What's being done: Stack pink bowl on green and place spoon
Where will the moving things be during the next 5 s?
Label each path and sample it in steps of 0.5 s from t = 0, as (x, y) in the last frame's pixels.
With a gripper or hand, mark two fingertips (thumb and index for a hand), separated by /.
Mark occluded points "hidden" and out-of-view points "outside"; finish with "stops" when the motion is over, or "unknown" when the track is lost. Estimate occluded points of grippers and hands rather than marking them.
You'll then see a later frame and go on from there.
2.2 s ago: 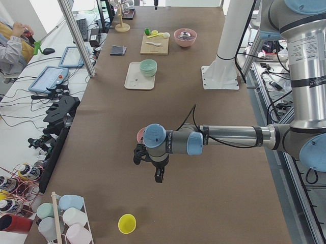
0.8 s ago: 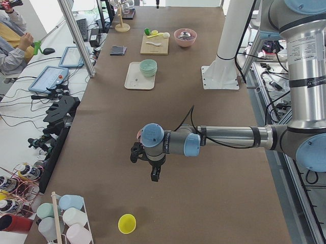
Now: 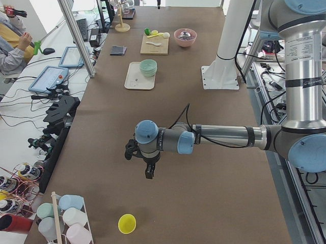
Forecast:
small pink bowl: hidden hidden (148, 138) (148, 138) (148, 138) (148, 138) (148, 138) (147, 130) (144, 110) (142, 91) (145, 75)
left gripper (near arm): (149, 179)/(150, 176) (146, 171)/(147, 168) (144, 163)/(145, 161) (144, 159)/(145, 156) (145, 155)/(146, 152) (145, 153)/(146, 151) (146, 152)/(146, 150) (145, 143)/(145, 141) (141, 122)/(142, 120) (138, 101)/(140, 100) (142, 84)/(143, 82)
right gripper (far arm): (158, 9)/(158, 8) (158, 10)/(158, 9) (157, 11)/(157, 10) (157, 13)/(157, 12) (157, 15)/(157, 14) (157, 16)/(157, 14) (157, 16)/(157, 14) (156, 17)/(156, 16) (155, 20)/(155, 19) (154, 24)/(154, 22) (153, 30)/(153, 28)
hand on the left: (29, 34)/(32, 37) (25, 31)/(28, 33) (22, 28)/(25, 30) stops
hand on the right: (10, 10)/(14, 10) (18, 22)/(22, 23) (26, 33)/(30, 35) (27, 34)/(32, 37) (28, 35)/(33, 39) stops

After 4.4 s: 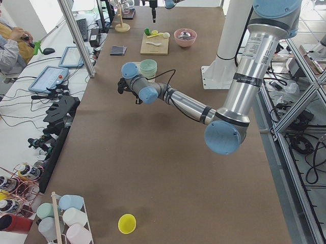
small pink bowl: (141, 94) (144, 78) (147, 62) (148, 59) (149, 59) (149, 61) (148, 64) stops
white spoon: (153, 44) hidden hidden hidden hidden hidden hidden hidden hidden (146, 56) (146, 58)
left gripper (near arm): (138, 104)/(139, 103) (141, 87)/(143, 85) (145, 69)/(146, 68) (147, 65)/(147, 64) (148, 65)/(148, 63) (147, 66)/(147, 64) (146, 68)/(146, 66) (141, 86)/(142, 83) (135, 104)/(137, 102) (133, 118)/(135, 116) (133, 128)/(135, 125)
right gripper (far arm): (154, 23)/(154, 21) (153, 29)/(153, 27) (152, 34)/(152, 33) (152, 39)/(152, 37) (152, 43)/(152, 41) (152, 43)/(152, 42) (152, 44)/(152, 43) (149, 48)/(149, 47) (146, 54)/(147, 52) (145, 52)/(145, 50) (145, 42)/(145, 41)
hand on the left: (22, 30)/(24, 33) (22, 30)/(25, 32) (22, 30)/(25, 32) (22, 30)/(25, 32) (22, 29)/(24, 31) (23, 29)/(25, 31) (24, 29)/(26, 31) (26, 30)/(28, 32) (28, 30)/(30, 33) (29, 30)/(32, 33) (30, 30)/(33, 33)
hand on the right: (28, 37)/(32, 41) (28, 37)/(32, 41) (28, 37)/(32, 41) (28, 36)/(33, 41) (28, 36)/(33, 41) (28, 36)/(33, 40) (28, 36)/(32, 39) (28, 35)/(32, 38) (28, 35)/(32, 37) (29, 34)/(33, 36) (31, 33)/(35, 34)

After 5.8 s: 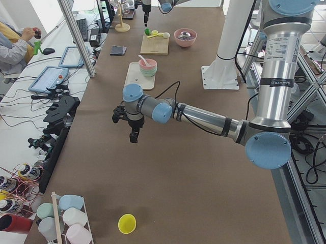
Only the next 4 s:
left gripper (near arm): (133, 143)/(134, 140) (134, 158)/(135, 155) (136, 172)/(136, 169) (137, 181)/(137, 178) (139, 182)/(139, 180) (142, 183)/(142, 180) (144, 183)/(144, 181) (149, 184)/(149, 181) (154, 184)/(154, 181)
right gripper (far arm): (146, 26)/(146, 25) (147, 19)/(147, 18) (149, 11)/(149, 10) (151, 7)/(151, 6) (153, 7)/(153, 6) stops
hand on the left: (32, 30)/(35, 33) (31, 33)/(35, 36) (31, 37)/(34, 40) (31, 38)/(34, 41) (31, 38)/(35, 41) (31, 38)/(35, 41) (31, 38)/(35, 41) (34, 42)/(37, 46) (36, 46)/(39, 50)

